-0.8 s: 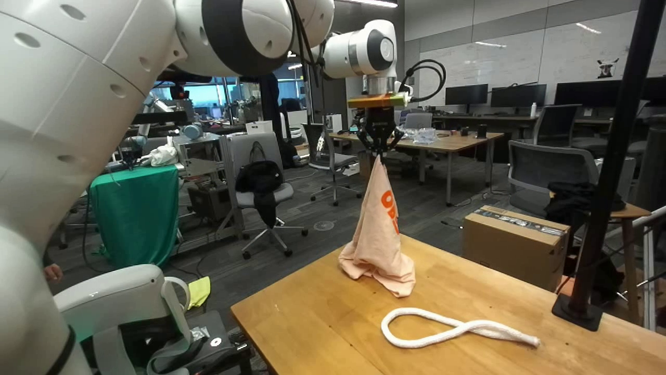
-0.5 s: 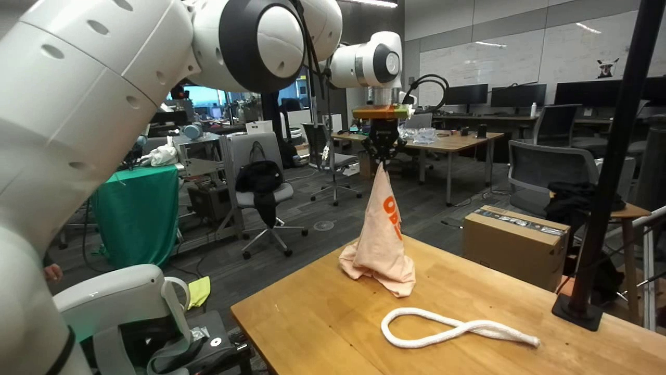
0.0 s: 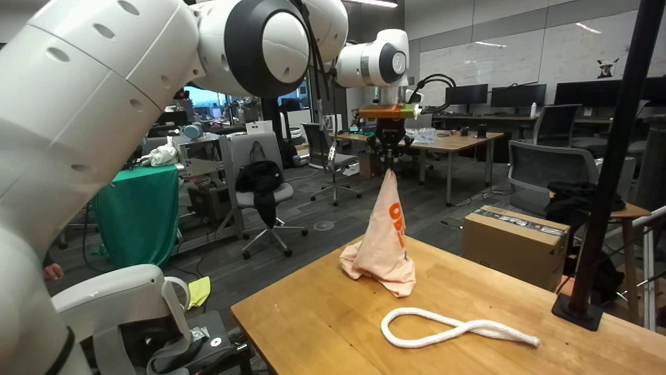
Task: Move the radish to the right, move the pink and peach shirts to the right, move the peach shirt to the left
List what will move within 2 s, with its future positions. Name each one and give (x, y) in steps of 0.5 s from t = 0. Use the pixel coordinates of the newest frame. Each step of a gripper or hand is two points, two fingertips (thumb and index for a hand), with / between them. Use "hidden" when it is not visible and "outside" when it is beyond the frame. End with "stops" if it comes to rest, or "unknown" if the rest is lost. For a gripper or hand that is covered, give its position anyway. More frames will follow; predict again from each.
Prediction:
human hand: (61, 272)/(56, 279) (59, 273)/(54, 281) (56, 276)/(50, 284) (52, 279)/(47, 287) (48, 282)/(43, 291)
gripper: (394, 169)/(388, 169) (405, 166)/(382, 164) (413, 143)/(377, 141) (409, 97)/(369, 94) (406, 65)/(363, 62)

